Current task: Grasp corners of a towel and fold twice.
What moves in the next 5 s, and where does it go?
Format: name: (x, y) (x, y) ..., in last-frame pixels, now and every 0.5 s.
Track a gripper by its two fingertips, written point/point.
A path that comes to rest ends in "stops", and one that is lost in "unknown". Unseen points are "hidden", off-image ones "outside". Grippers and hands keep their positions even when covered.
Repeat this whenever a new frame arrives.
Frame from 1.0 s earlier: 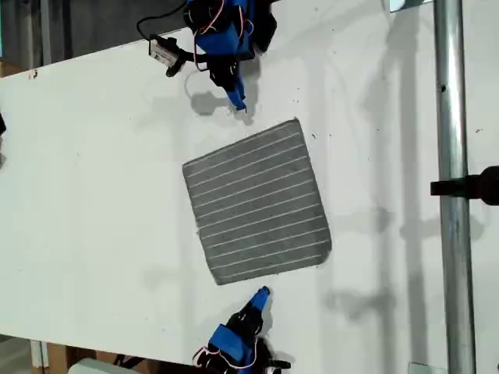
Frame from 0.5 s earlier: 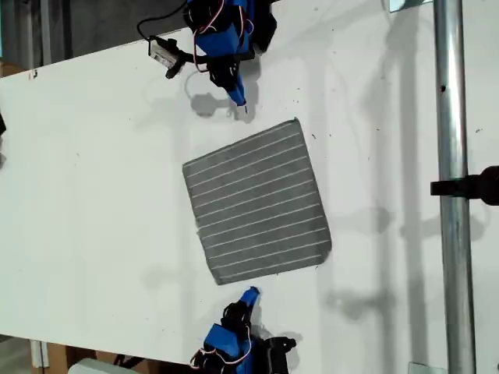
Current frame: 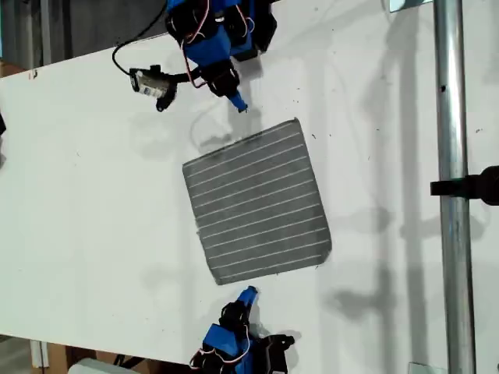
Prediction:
gray striped towel: (257, 203) (257, 203) (257, 203) (256, 202) (256, 202) (257, 201) (258, 201) (263, 199) (236, 204) (217, 207) (221, 208)
robot's left gripper: (253, 289)/(253, 289) (253, 289)/(253, 289) (253, 289)/(253, 289) (253, 283)/(254, 281) (286, 258)/(300, 242) (297, 257)/(319, 234) (308, 248)/(312, 244) (306, 256)/(307, 255) (239, 258)/(240, 257) (229, 261)/(229, 261) (237, 266)/(240, 256)
robot's right gripper: (241, 110)/(241, 110) (265, 112)/(244, 96) (278, 128)/(264, 116) (280, 133)/(278, 132) (280, 134)/(279, 134) (280, 134)/(279, 134) (280, 134)/(279, 134) (284, 134)/(284, 134) (212, 157)/(212, 157) (200, 162)/(200, 162) (207, 157)/(207, 157)

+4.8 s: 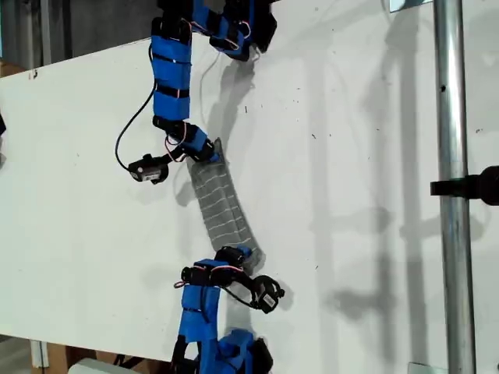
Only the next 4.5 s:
gray striped towel: (223, 206) (218, 210) (214, 212) (215, 213) (219, 215) (222, 193) (225, 172) stops
robot's left gripper: (243, 262)/(246, 255) (229, 276)/(232, 264) (228, 292)/(231, 275) (242, 299)/(243, 292) (244, 300)/(245, 293) (245, 301)/(246, 294) (245, 300)/(246, 294) (247, 300)/(248, 294) (250, 286)/(251, 285) (250, 286)/(249, 281)
robot's right gripper: (212, 157)/(212, 157) (204, 162)/(202, 159) (186, 134)/(179, 110) (193, 141)/(189, 115) (203, 180)/(201, 170) (203, 115)/(203, 114) (210, 154)/(210, 153) (181, 175)/(181, 159) (202, 115)/(202, 115) (228, 100)/(231, 93)

